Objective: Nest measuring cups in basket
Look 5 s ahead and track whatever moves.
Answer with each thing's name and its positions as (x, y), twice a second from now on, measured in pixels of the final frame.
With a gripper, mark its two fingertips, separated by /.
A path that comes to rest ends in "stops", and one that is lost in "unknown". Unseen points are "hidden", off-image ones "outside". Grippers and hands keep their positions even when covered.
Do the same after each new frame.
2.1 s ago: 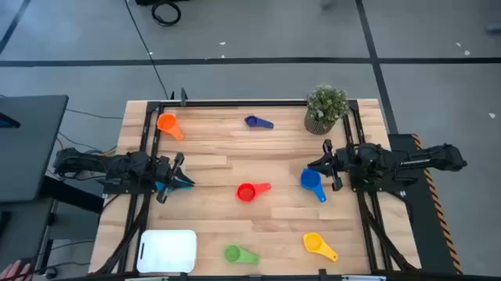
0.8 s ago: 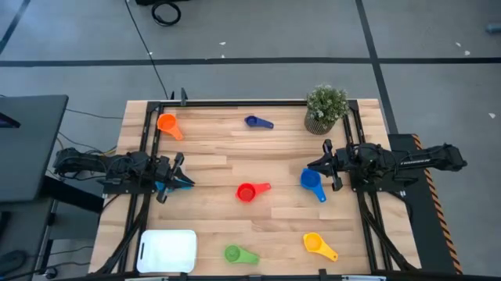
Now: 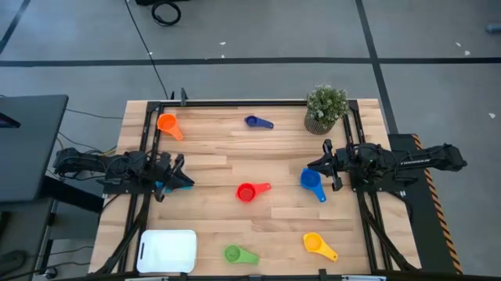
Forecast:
robot's left gripper: (195, 184)/(194, 186) (189, 175)/(187, 177) (183, 148)/(183, 148) (168, 126)/(168, 126) (158, 118)/(161, 120) (154, 112)/(161, 113) (166, 108)/(173, 109) (168, 113)/(173, 114) (172, 122)/(178, 122) (173, 120)/(179, 120) (174, 125)/(180, 124)

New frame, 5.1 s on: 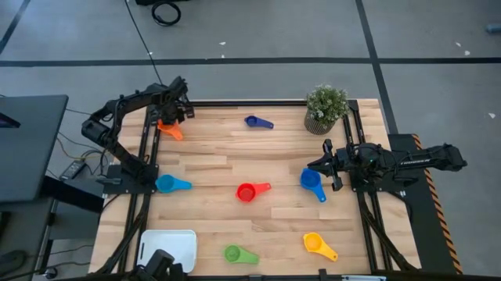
orange measuring cup: (170, 126) (171, 130) (171, 134) (181, 142) (192, 151) (196, 153) stops
robot's left gripper: (175, 125)/(180, 123) (175, 126)/(180, 125) (177, 132)/(177, 132) (190, 142)/(191, 142) (201, 155)/(202, 156) (205, 154)/(207, 158) (206, 145)/(209, 150) (225, 128)/(227, 134) (189, 126)/(192, 133) (176, 136)/(179, 143) (175, 142)/(178, 149)
robot's right gripper: (307, 166)/(307, 164) (307, 166)/(307, 164) (307, 166)/(307, 164) (307, 166)/(307, 164) (307, 166)/(307, 164) (307, 166)/(307, 164) (307, 166)/(307, 164) (307, 166)/(307, 164) (311, 163)/(311, 161) (305, 156)/(304, 153) (306, 162)/(306, 160)

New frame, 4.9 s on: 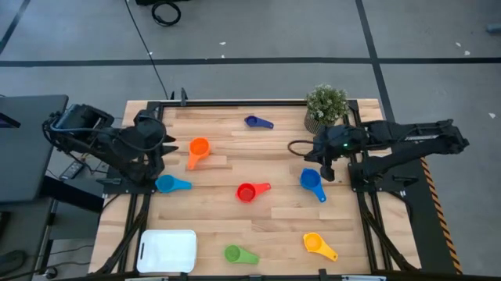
blue measuring cup: (312, 183) (312, 183) (312, 183) (312, 183) (312, 182) (312, 187) (312, 187) (311, 186) (309, 184) (304, 173) (290, 153)
robot's right gripper: (304, 160)/(304, 158) (310, 169)/(310, 167) (309, 180)/(310, 175) (310, 189)/(312, 184) (311, 189)/(312, 184) (307, 189)/(308, 184) (301, 187)/(303, 183) (303, 190)/(306, 185) (299, 191)/(301, 187) (296, 180)/(297, 179) (277, 160)/(277, 160)

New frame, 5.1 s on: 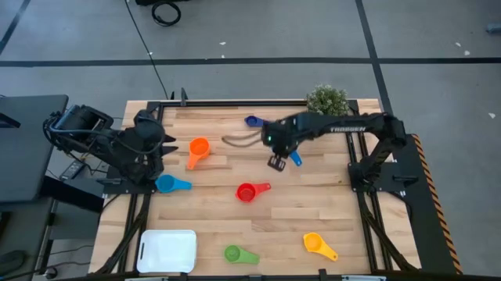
blue measuring cup: (287, 149) (267, 135) (243, 132) (231, 129) (229, 121) (227, 112) (227, 113) (227, 114) (239, 112) (250, 112) (249, 112)
robot's left gripper: (176, 141)/(178, 148) (175, 128)/(179, 134) (173, 118)/(178, 124) (158, 114)/(162, 119) (166, 132)/(172, 137) (195, 139)/(200, 144) (204, 142)/(208, 148) (206, 131)/(211, 136) (226, 130)/(230, 136) (235, 135)/(237, 141) (242, 134)/(244, 139)
robot's right gripper: (277, 154)/(277, 154) (262, 140)/(262, 139) (239, 132)/(239, 132) (219, 141)/(219, 141) (222, 122)/(222, 122) (221, 112)/(222, 111) (221, 113)/(221, 113) (220, 116)/(220, 116) (235, 115)/(235, 115) (244, 107)/(245, 107) (243, 107)/(244, 106)

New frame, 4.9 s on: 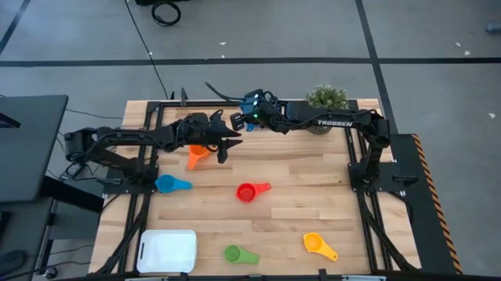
blue measuring cup: (249, 112) (248, 112) (248, 112) (247, 112) (248, 110) (248, 108) (247, 105) (243, 101) (221, 110) (213, 120) (204, 130)
robot's left gripper: (242, 136)/(243, 142) (244, 128)/(245, 134) (250, 127)/(251, 133) (250, 124)/(251, 130) (250, 124)/(250, 125) (250, 125)/(250, 125) (248, 121)/(248, 121) (244, 120)/(244, 120) (218, 131)/(218, 131) (200, 147)/(200, 147) (189, 148)/(189, 148)
robot's right gripper: (243, 107)/(243, 107) (242, 108)/(243, 107) (240, 109)/(241, 109) (240, 110)/(240, 110) (240, 110)/(240, 110) (237, 112)/(239, 111) (234, 113)/(239, 109) (241, 107)/(244, 102) (266, 98)/(268, 91) (262, 106)/(264, 99) (258, 109)/(261, 102)

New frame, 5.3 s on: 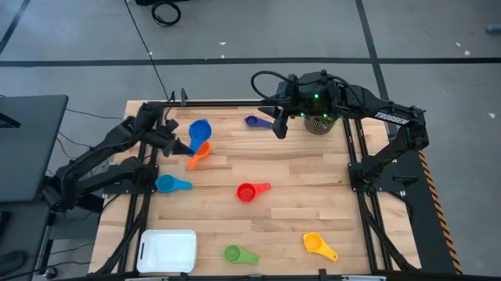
orange measuring cup: (199, 154) (199, 154) (199, 155) (199, 156) (197, 158) (196, 160) (196, 161) (196, 163) (197, 163) stops
blue measuring cup: (200, 136) (200, 147) (200, 153) (200, 153) (199, 155) (198, 157) (198, 157) (197, 158) stops
robot's left gripper: (194, 152)/(194, 153) (196, 161)/(196, 161) (194, 166)/(194, 166) (194, 166)/(195, 166) (193, 169)/(193, 167) (194, 168)/(194, 167) (194, 168)/(194, 166) (191, 172)/(191, 170) (192, 171)/(192, 170) stops

